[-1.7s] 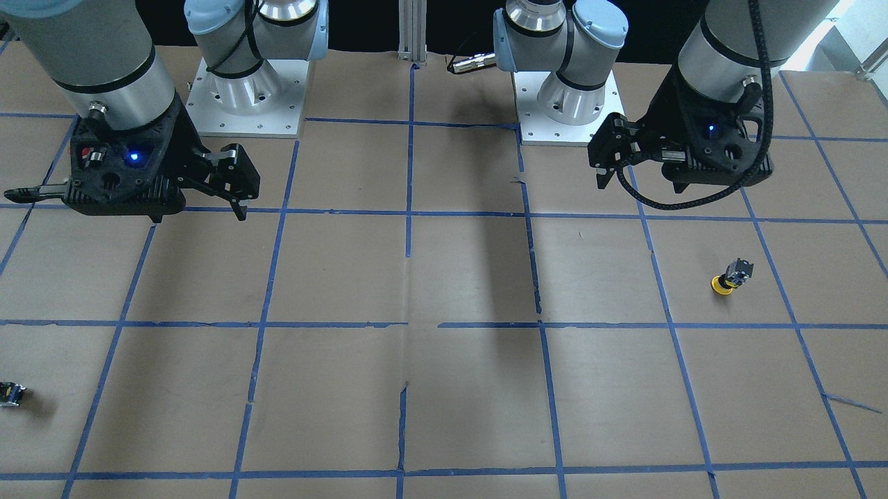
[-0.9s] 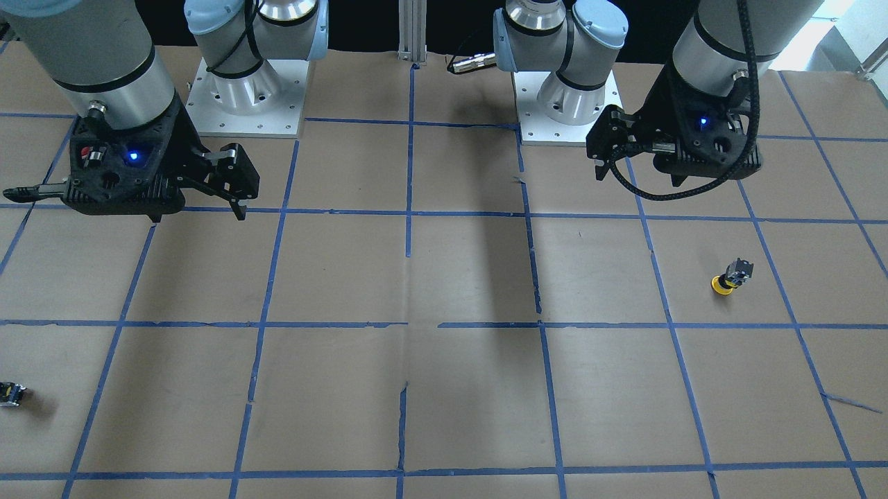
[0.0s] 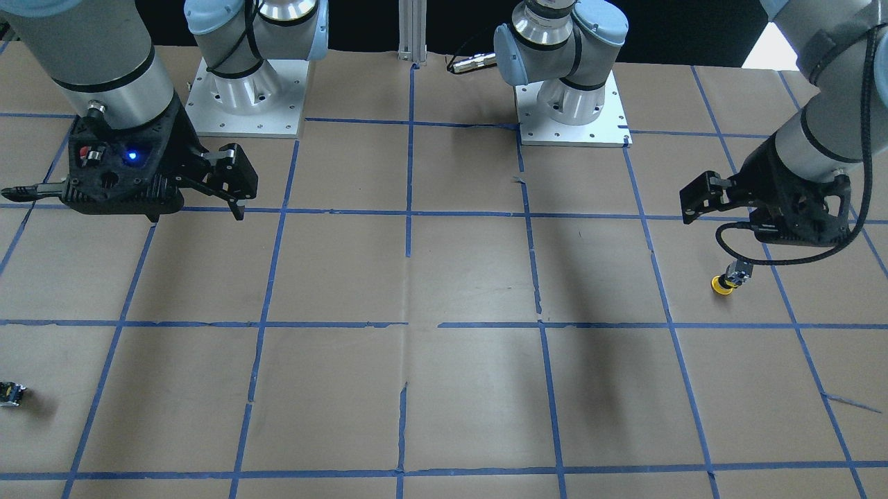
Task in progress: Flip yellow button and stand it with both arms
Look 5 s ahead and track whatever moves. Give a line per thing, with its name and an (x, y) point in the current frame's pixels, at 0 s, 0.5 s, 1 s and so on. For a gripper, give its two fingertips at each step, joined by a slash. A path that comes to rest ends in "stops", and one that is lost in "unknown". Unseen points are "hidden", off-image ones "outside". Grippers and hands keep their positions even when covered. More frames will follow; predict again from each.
yellow push button: (733, 277) (733, 277) (733, 277) (733, 277) (733, 277) (730, 275) (728, 273) (717, 270) (625, 254) (536, 236) (473, 185)
robot's left gripper: (749, 221)/(687, 218) (776, 254)/(719, 244) (780, 259)/(728, 246) (778, 276)/(729, 259) (763, 280)/(720, 259) (755, 281)/(717, 262) (744, 276)/(728, 268) (737, 271)/(720, 262) (668, 271)/(649, 262) (549, 235)/(530, 223) (453, 172)/(440, 154)
robot's right gripper: (238, 215)/(162, 216) (238, 215)/(161, 216) (238, 215)/(161, 216) (239, 215)/(163, 216) (240, 215)/(164, 217) (240, 215)/(164, 217) (240, 215)/(164, 217) (240, 215)/(164, 216) (236, 217)/(160, 218) (154, 217)/(75, 218) (54, 205)/outside

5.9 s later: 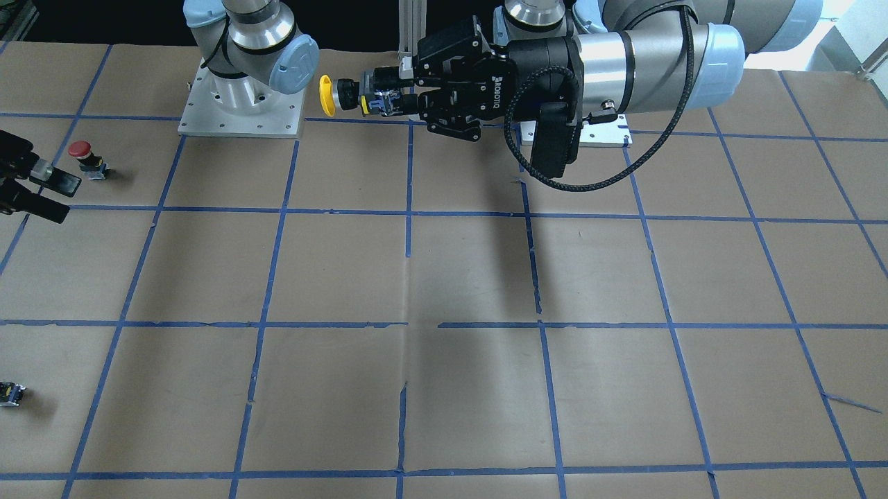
yellow push button: (361, 96) (355, 77) (348, 58) stops
robot's left gripper: (375, 106)/(369, 82) (366, 77)/(364, 50) (360, 77)/(359, 49) stops
robot's right gripper: (82, 190)/(71, 214) (172, 149)/(163, 175) (205, 138)/(200, 150) (201, 135)/(197, 149) (176, 146)/(182, 172) (170, 120)/(193, 160) (202, 62)/(227, 120) (253, 26)/(272, 93) (292, 32)/(303, 93) (316, 32)/(323, 91) (320, 26)/(326, 85)

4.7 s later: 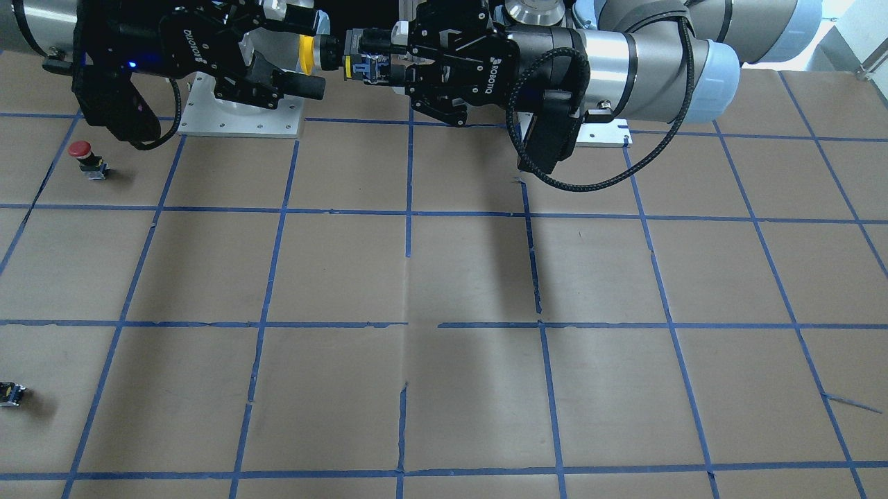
yellow push button: (346, 55) (346, 55) (346, 55) (345, 57) (344, 58) (301, 95) (257, 133) (190, 168) (120, 201) (76, 231) (42, 255)
robot's left gripper: (358, 74)/(356, 45) (358, 75)/(356, 46) (358, 74)/(356, 45) (358, 76)/(356, 46) (374, 96)/(371, 18) (419, 137)/(408, 66) (465, 188)/(433, 146) (543, 226)/(497, 218) (593, 213)/(540, 213) (643, 184)/(578, 177) (673, 176)/(604, 170)
robot's right gripper: (319, 27)/(326, 87) (323, 31)/(329, 85) (330, 41)/(333, 78) (332, 46)/(334, 75) (331, 49)/(333, 77) (328, 77)/(320, 100) (272, 126)/(254, 143) (205, 166)/(186, 183) (121, 195)/(102, 212) (63, 227)/(45, 245) (51, 249)/(34, 267)

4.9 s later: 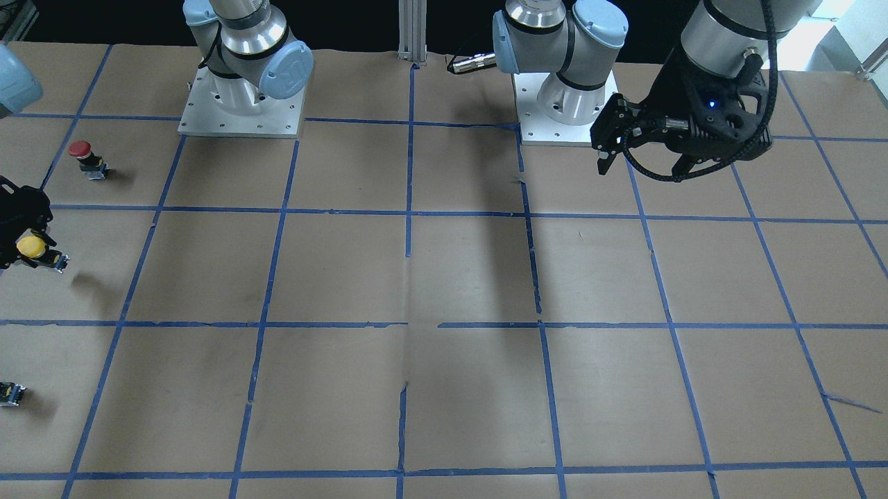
robot's left gripper: (671, 178)/(603, 172) (670, 171)/(602, 165) (667, 172)/(600, 165) (665, 171)/(598, 164) (666, 170)/(598, 163) (665, 168)/(597, 161) (665, 168)/(597, 161) (665, 168)/(597, 161) (665, 168)/(597, 161) (676, 168)/(607, 163) (692, 173)/(620, 169)
robot's right gripper: (50, 246)/(33, 264) (50, 251)/(35, 270) (55, 252)/(40, 272) (54, 243)/(25, 279) (16, 232)/outside (23, 221)/outside (188, 228)/(114, 266) (285, 219)/(210, 232) (294, 226)/(221, 220) (286, 218)/(212, 210) (281, 188)/(208, 179)

